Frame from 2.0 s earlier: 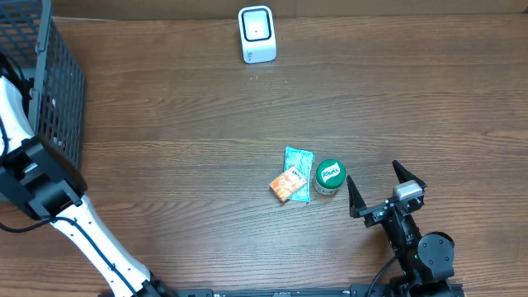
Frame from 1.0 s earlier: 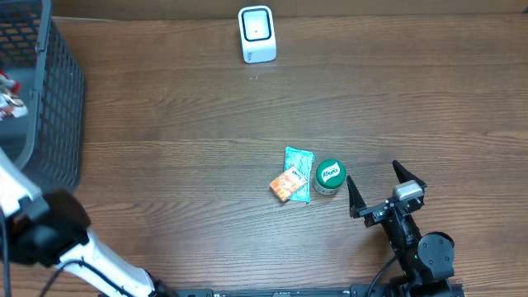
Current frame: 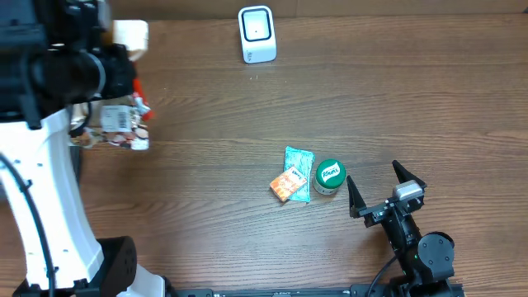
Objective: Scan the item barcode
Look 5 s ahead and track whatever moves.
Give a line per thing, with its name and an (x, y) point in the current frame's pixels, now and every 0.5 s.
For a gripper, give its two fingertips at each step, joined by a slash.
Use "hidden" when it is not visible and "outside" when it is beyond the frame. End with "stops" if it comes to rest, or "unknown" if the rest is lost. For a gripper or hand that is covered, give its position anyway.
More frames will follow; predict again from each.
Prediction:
beige and brown snack pouch: (111, 92) (170, 116) (199, 157) (200, 174) stops
red stick sachet: (139, 92) (191, 117) (221, 158) (229, 172) (233, 170) stops
robot's left gripper: (132, 74)/(133, 74) (189, 104)/(189, 104) (215, 148)/(216, 148) (210, 167)/(225, 165) (196, 160)/(234, 156) (170, 99)/(216, 95) (164, 98)/(210, 94) stops
robot's right gripper: (350, 178)/(392, 163) (350, 178)/(392, 163) (350, 178)/(392, 163) (350, 178)/(392, 163) (350, 178)/(392, 163) (350, 178)/(392, 163) (350, 178)/(392, 163) (350, 178)/(392, 163) (350, 178)/(392, 162) (357, 174)/(392, 161) (406, 146)/(452, 151)

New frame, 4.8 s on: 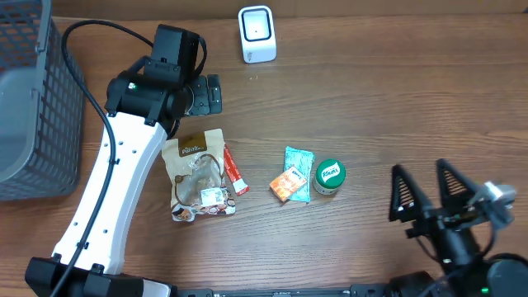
green-lidded jar: (329, 177) (329, 177) (329, 177) (329, 177) (329, 177) (335, 179) (348, 180) (352, 174) (350, 168) (349, 165) (349, 164)
robot's right gripper: (398, 165)/(439, 160) (382, 117)/(430, 129) (327, 125)/(366, 144) (321, 147)/(359, 171) (319, 159)/(352, 183) (324, 170)/(346, 186) (341, 175)/(365, 180) (342, 158)/(366, 159) (333, 159)/(372, 161) (338, 163)/(372, 173) (340, 155)/(364, 171)

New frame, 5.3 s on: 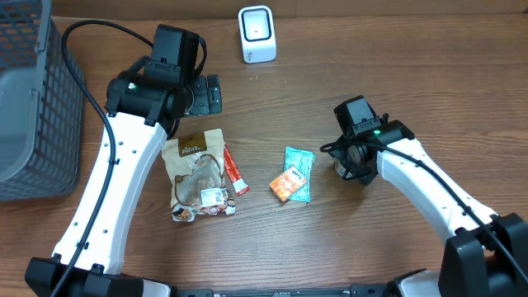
green-lidded jar: (348, 163) (348, 162) (346, 165) (335, 169) stops
robot's right gripper: (342, 154)/(362, 171) (340, 157)/(361, 164) (337, 168)/(359, 167) (323, 172)/(354, 171) (315, 164)/(353, 163) (317, 164)/(351, 163) (317, 163)/(349, 161) (318, 172)/(346, 171) (319, 172)/(346, 171) (323, 173)/(348, 172) (323, 174)/(350, 173)

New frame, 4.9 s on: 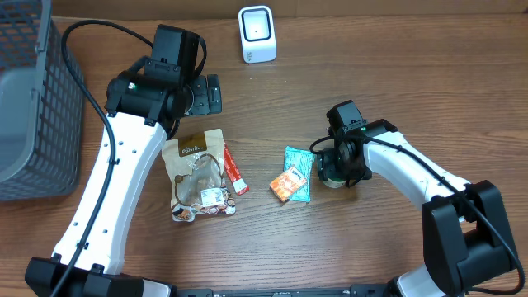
green-lidded jar: (335, 171) (336, 171) (335, 172) (329, 162) (310, 146) (293, 146) (291, 145) (288, 143) (291, 132) (297, 115) (303, 98)
robot's right gripper: (323, 174)/(350, 173) (323, 174)/(352, 172) (323, 173)/(351, 171) (326, 167)/(349, 169) (292, 137)/(310, 150) (280, 136)/(295, 151) (279, 134)/(293, 149) (279, 131)/(292, 152) (275, 130)/(286, 153) (274, 124)/(285, 146) (293, 91)/(310, 103)

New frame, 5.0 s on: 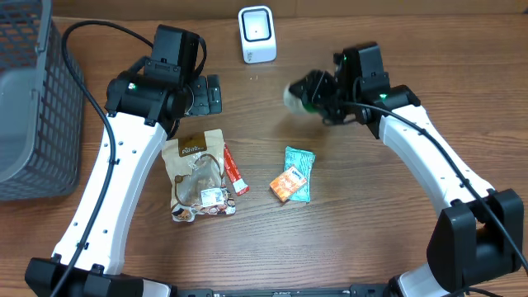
green-lidded jar: (303, 98) (301, 41) (286, 14) (268, 10) (269, 12) (268, 12) hidden (343, 2) (422, 102) (436, 143) (439, 153)
robot's right gripper: (293, 91)/(310, 103) (298, 24)/(320, 30) (265, 23)/(286, 21) (258, 15)/(278, 9) (260, 15)/(279, 13) (258, 17)/(275, 15) outside outside/(360, 1) (412, 96)/(432, 112) (430, 142)/(449, 158) (427, 140)/(459, 167)

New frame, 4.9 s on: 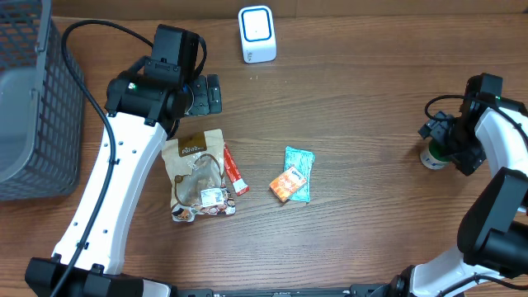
small orange packet: (288, 184) (288, 184) (288, 184) (288, 184) (288, 184) (288, 184) (288, 183) (288, 179) (292, 173) stops
robot's right gripper: (426, 139)/(458, 166) (428, 107)/(455, 130) (355, 143)/(367, 150) (321, 146)/(349, 162) (315, 172)/(325, 178) (299, 186)/(309, 192) (291, 190)/(301, 196) (291, 181)/(302, 187) (300, 174)/(309, 179) (299, 167)/(309, 172) (298, 164)/(309, 168)

